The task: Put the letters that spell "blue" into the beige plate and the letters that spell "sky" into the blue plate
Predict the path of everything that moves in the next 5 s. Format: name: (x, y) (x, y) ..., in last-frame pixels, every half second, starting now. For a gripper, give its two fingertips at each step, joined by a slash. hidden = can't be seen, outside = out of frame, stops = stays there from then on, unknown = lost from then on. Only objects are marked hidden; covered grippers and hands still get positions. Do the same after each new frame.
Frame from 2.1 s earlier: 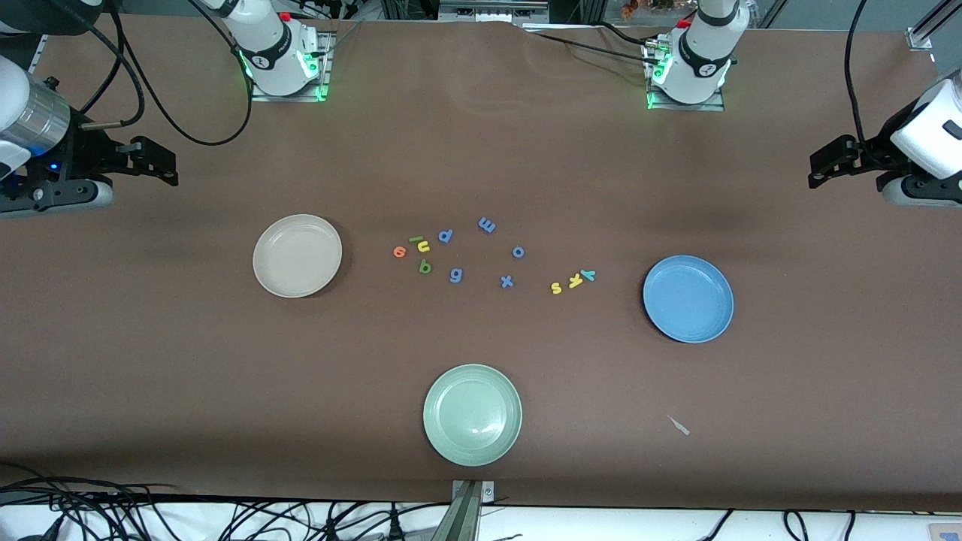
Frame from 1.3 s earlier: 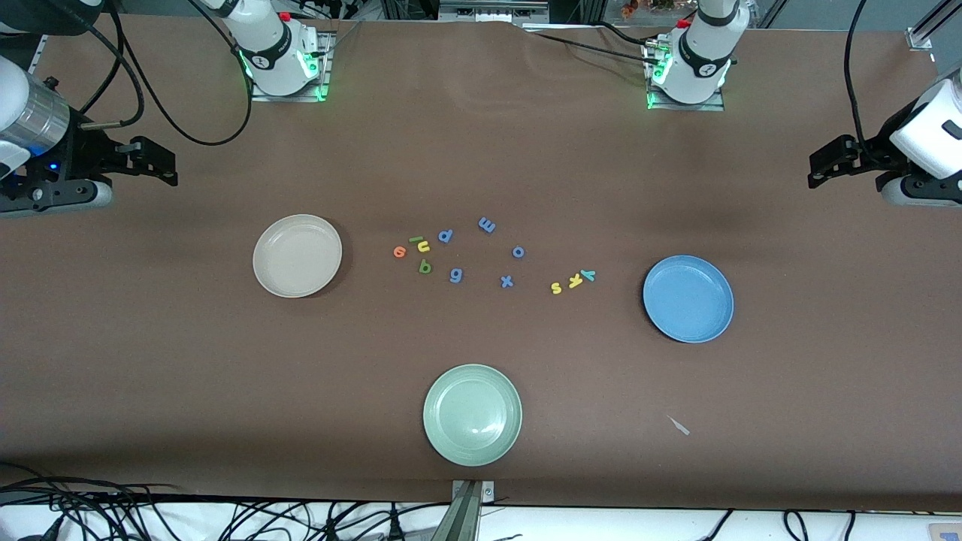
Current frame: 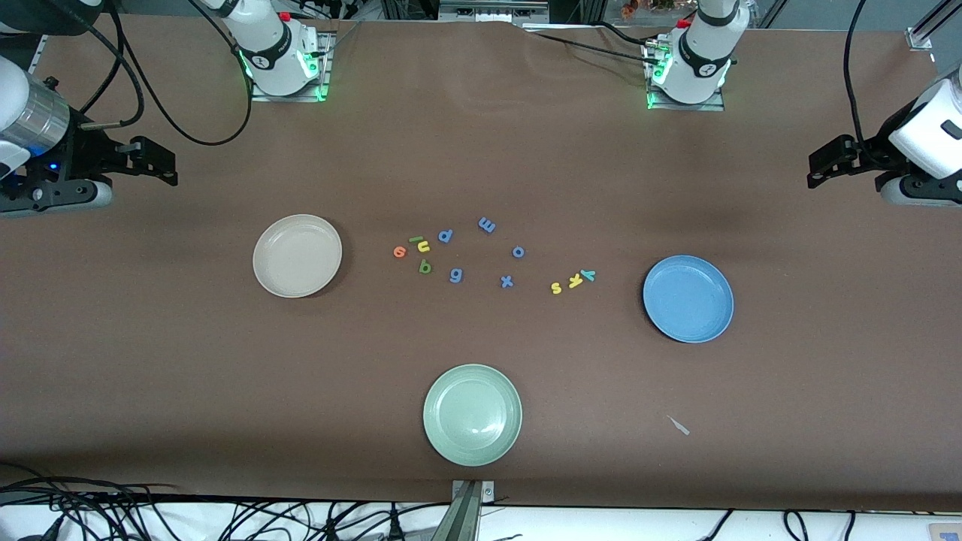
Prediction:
robot's left gripper: (812, 182)/(874, 185) (812, 182)/(874, 185) (811, 182)/(874, 185) (798, 180)/(861, 185) (727, 170)/(787, 184) (644, 194)/(688, 222) (590, 244)/(613, 280) (568, 255)/(584, 292) (571, 261)/(581, 292) (576, 274)/(579, 285) (580, 278)/(584, 289)
robot's right gripper: (113, 186)/(172, 179) (113, 186)/(172, 179) (113, 186)/(172, 179) (113, 186)/(172, 179) (113, 186)/(172, 179) (113, 186)/(172, 179) (113, 186)/(172, 179) (113, 186)/(172, 179) (113, 186)/(172, 179) (115, 193)/(174, 186) (157, 222)/(212, 213)

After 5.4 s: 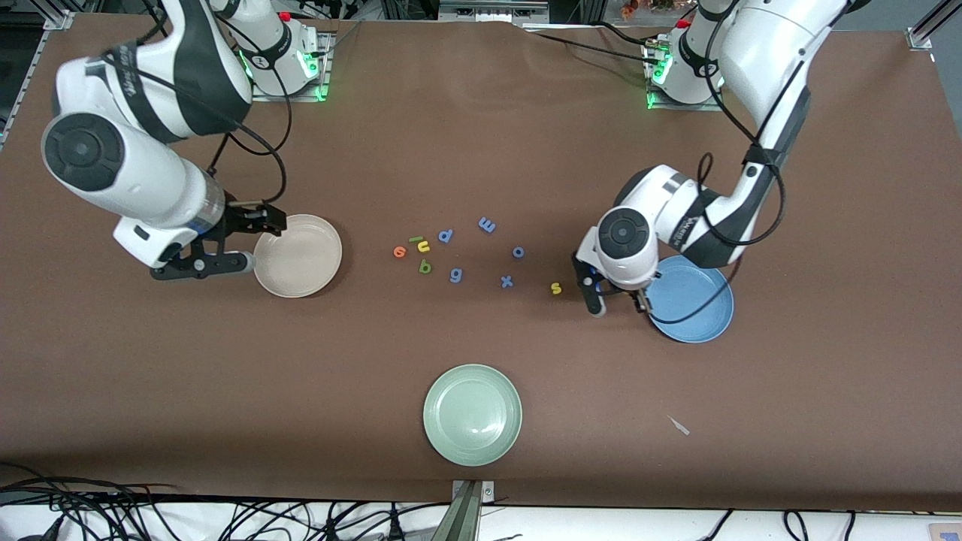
orange letter e: (398, 251) hidden hidden hidden hidden (398, 251) (393, 251) (369, 253) (345, 255) (326, 257) (326, 257)
robot's left gripper: (637, 283)/(641, 294) (681, 297)/(686, 309) (648, 276)/(669, 309) (593, 261)/(631, 280) (570, 267)/(611, 268) (562, 273)/(597, 258) (572, 281)/(601, 262) (583, 279)/(592, 272) (595, 282)/(604, 275) (664, 296)/(675, 291) (624, 289)/(656, 281)
robot's right gripper: (224, 236)/(276, 231) (305, 258)/(350, 263) (370, 257)/(406, 271) (373, 249)/(407, 264) (378, 242)/(410, 256) (383, 243)/(405, 253) (390, 247)/(400, 252) (342, 247)/(354, 249) (316, 248)/(329, 249) (316, 244)/(341, 248) (371, 234)/(393, 245)

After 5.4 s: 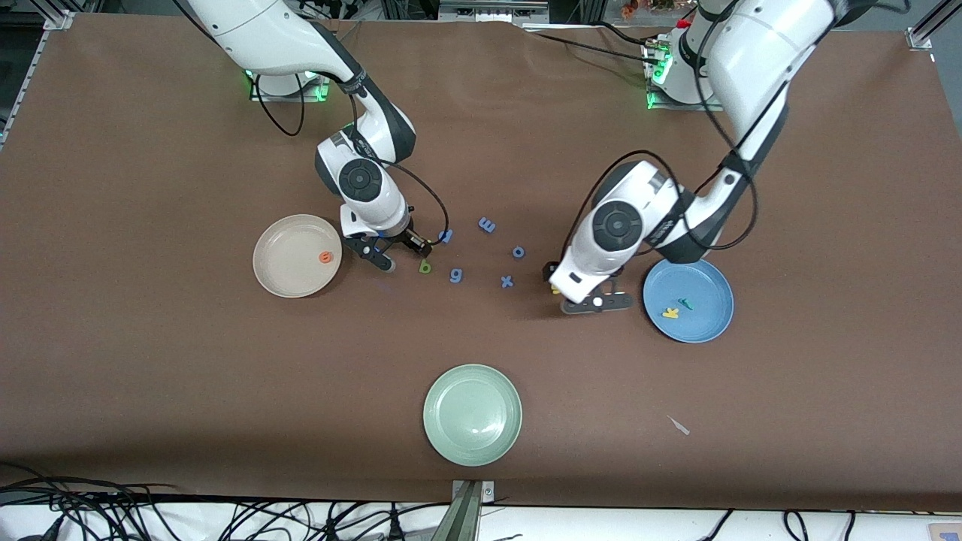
yellow letter s: (556, 287) hidden hidden hidden hidden hidden hidden hidden (688, 275) stops
robot's left gripper: (559, 278)/(600, 274) (537, 277)/(568, 276) (538, 288)/(564, 287) (549, 288)/(566, 287) (575, 289)/(584, 288) (647, 292)/(658, 292) (648, 292)/(691, 297) (663, 279)/(717, 284) (737, 234)/(797, 234) (773, 198)/(831, 202) (778, 187)/(837, 192)
robot's right gripper: (397, 237)/(417, 250) (403, 234)/(422, 246) (411, 240)/(416, 243) (370, 246)/(373, 247) (315, 249)/(319, 249) (313, 243)/(337, 247) (378, 229)/(401, 240) (419, 233)/(442, 248) (420, 237)/(443, 251) (425, 242)/(438, 250) (408, 245)/(418, 251)

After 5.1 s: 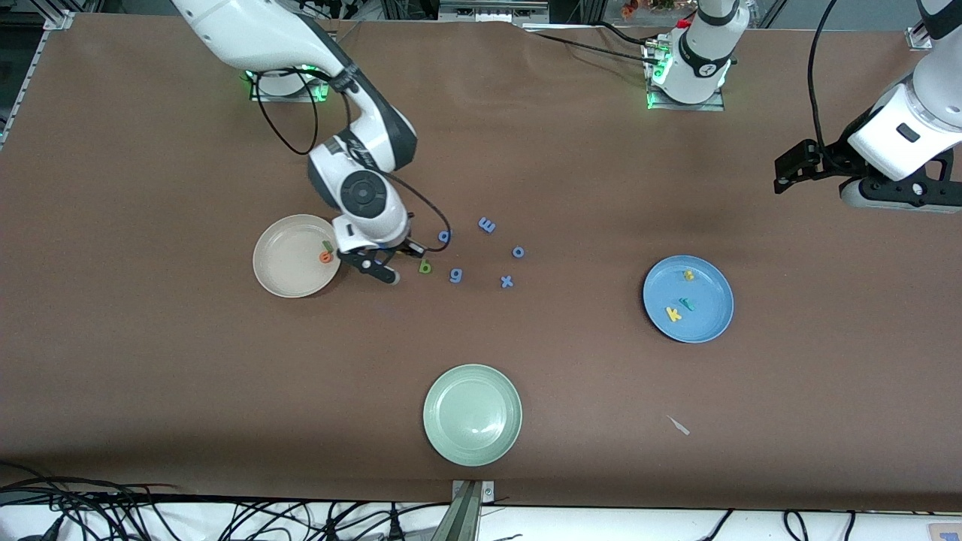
green letter b: (425, 266) (425, 266) (425, 266) (425, 266) hidden hidden hidden hidden hidden (286, 260) (287, 263)
robot's right gripper: (396, 245)/(407, 250) (310, 250)/(323, 252) (291, 249)/(321, 253) (364, 244)/(394, 251) (400, 264)/(429, 271) (409, 264)/(437, 270) (419, 267)/(429, 269) (371, 268)/(383, 269) (267, 241)/(280, 240) (232, 226)/(271, 225) (184, 196)/(239, 197)

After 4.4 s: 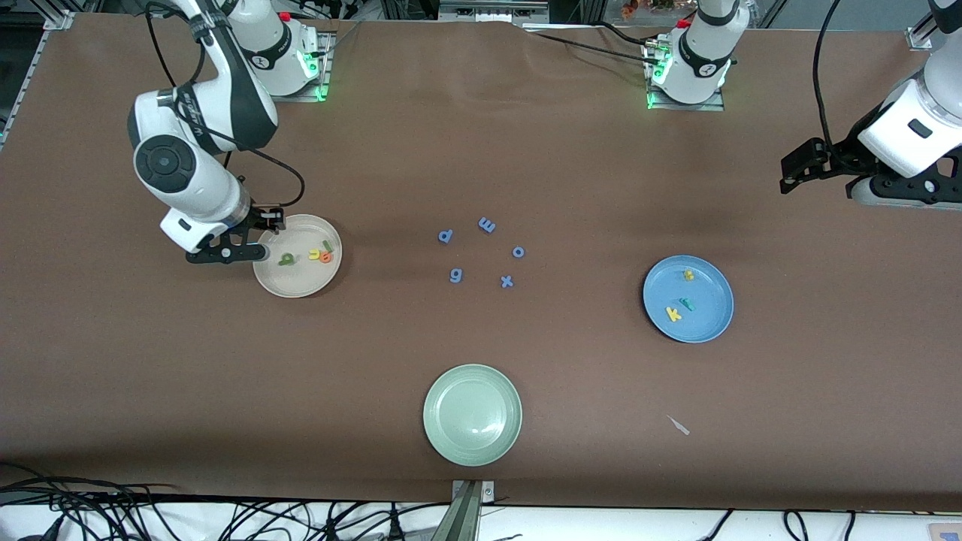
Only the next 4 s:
robot's right gripper: (241, 231)/(272, 229) (193, 204)/(246, 204) (132, 179)/(187, 179) (143, 180)/(198, 178) (143, 184)/(200, 181) (117, 171)/(178, 170) (111, 176)/(172, 176) (106, 182)/(165, 183) (106, 184)/(165, 185)

